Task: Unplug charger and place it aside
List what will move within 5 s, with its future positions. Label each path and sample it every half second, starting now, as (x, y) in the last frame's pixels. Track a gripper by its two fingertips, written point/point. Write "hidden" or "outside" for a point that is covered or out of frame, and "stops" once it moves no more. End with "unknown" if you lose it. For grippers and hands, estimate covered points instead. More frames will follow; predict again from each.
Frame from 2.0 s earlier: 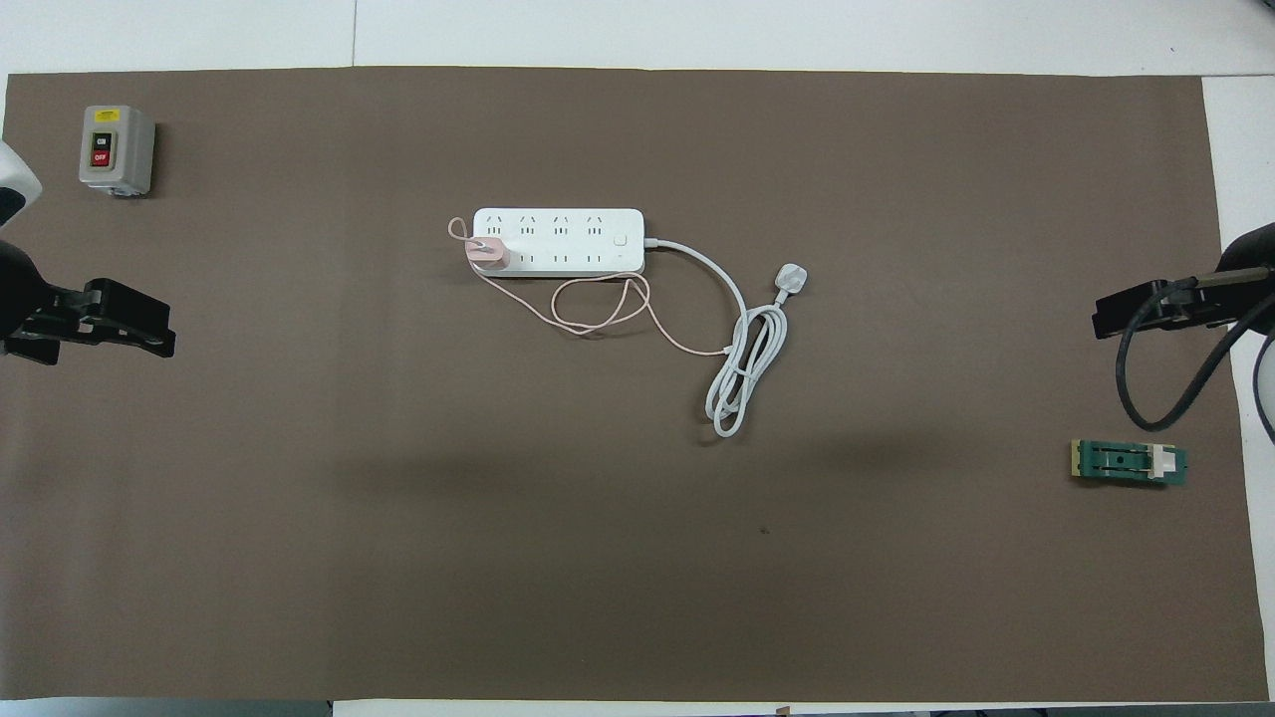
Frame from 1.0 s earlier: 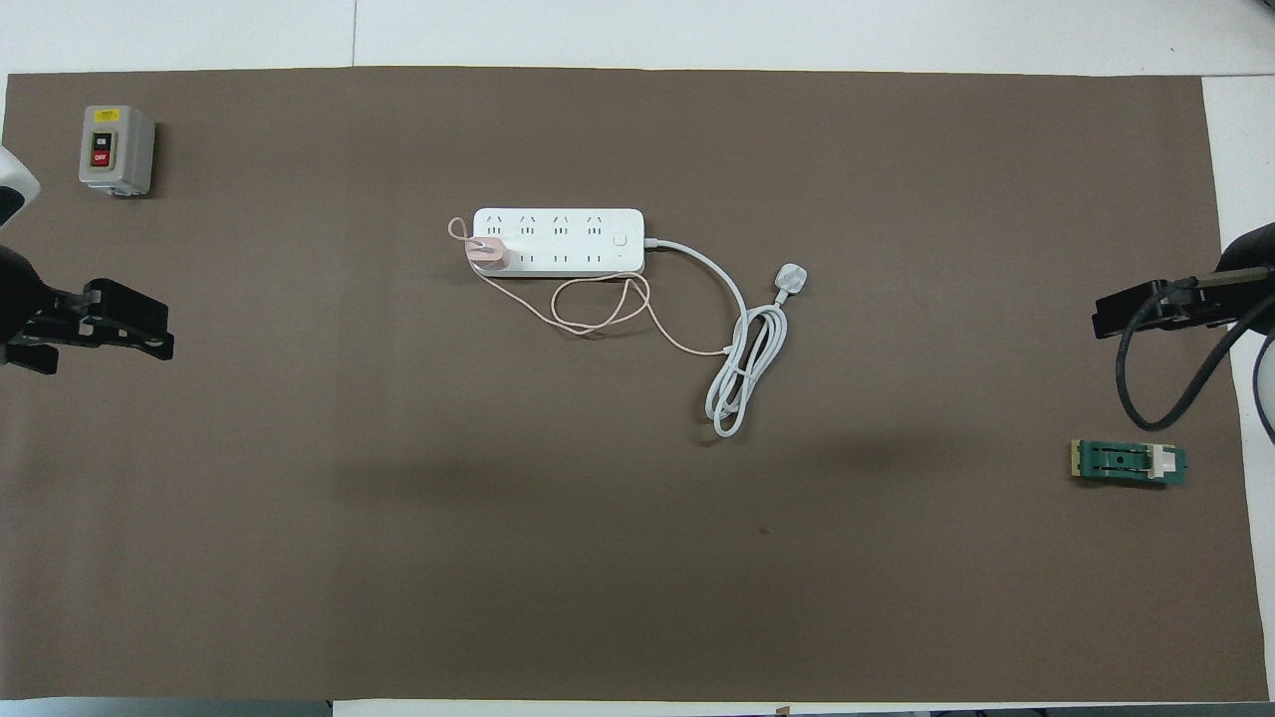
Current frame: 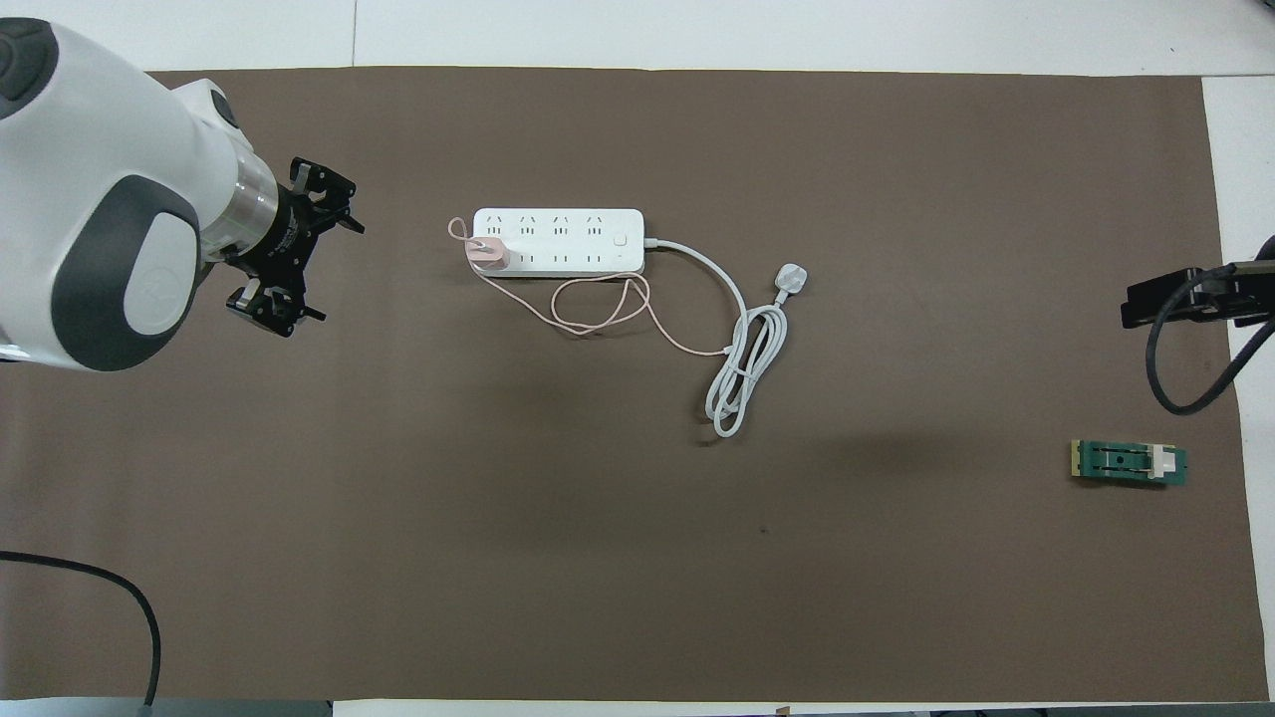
robot's left gripper: (352, 229)/(318, 310) (443, 216)/(433, 289) (474, 203)/(468, 273) (492, 218)/(485, 287) (494, 246)/(493, 259) stops
robot's right gripper: (1236, 313)/(1131, 314) (1170, 346)/(1083, 294) (937, 338)/(903, 256) (793, 262)/(779, 179) (707, 237)/(703, 162) (650, 270)/(641, 200) (626, 269)/(615, 202) (619, 269)/(608, 202) stops

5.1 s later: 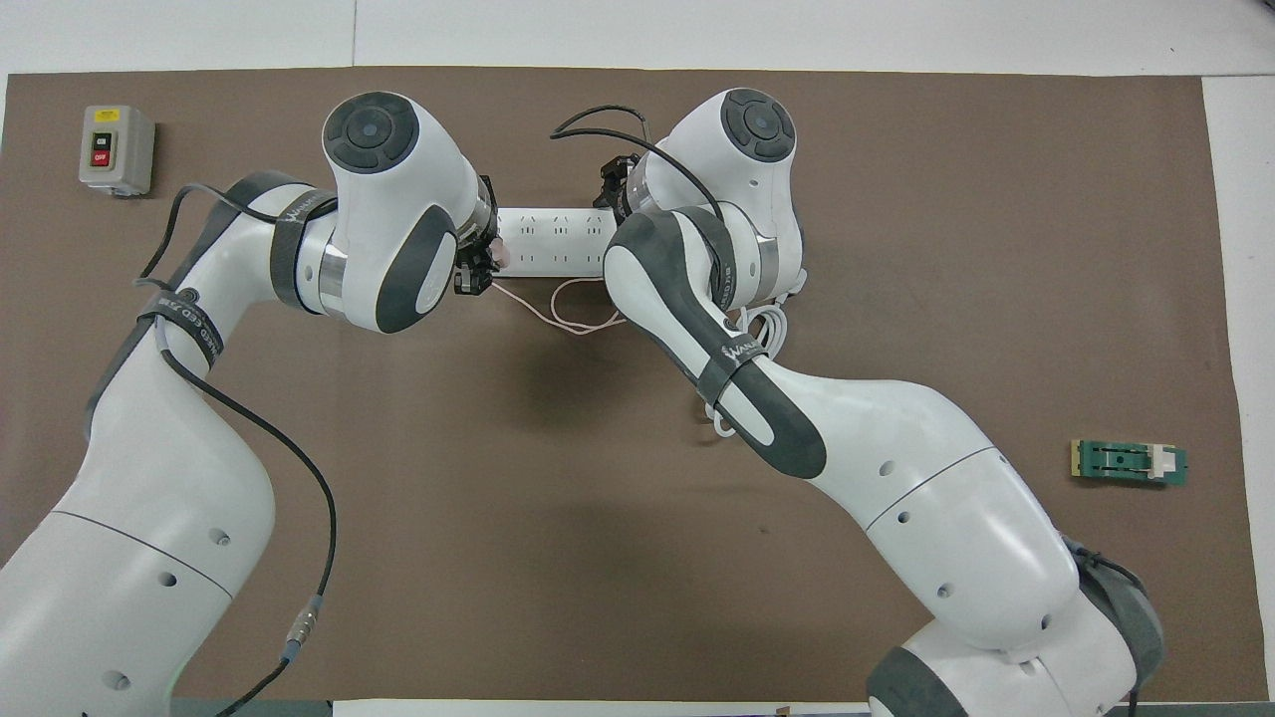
pink charger with cable: (486, 251) (486, 251) (466, 245) (324, 245) (120, 255) (150, 302) (245, 329) (236, 349) stops
robot's left gripper: (493, 253)/(493, 254) (493, 253)/(493, 254) (487, 251)/(486, 252) (380, 237)/(379, 237) (135, 263)/(134, 264) (163, 319)/(163, 320) (216, 285)/(180, 328) (166, 291)/(88, 340) (186, 299)/(82, 330) (199, 321)/(97, 330) (207, 318)/(105, 326)
robot's right gripper: (609, 270)/(600, 205) (608, 273)/(599, 208) (607, 272)/(599, 209) (607, 272)/(599, 209) (615, 250)/(606, 179) (752, 226)/(717, 152) (991, 219)/(914, 173) (1139, 291)/(1041, 279) (1163, 313)/(1062, 308) (1165, 316)/(1064, 311) (1174, 317)/(1073, 311)

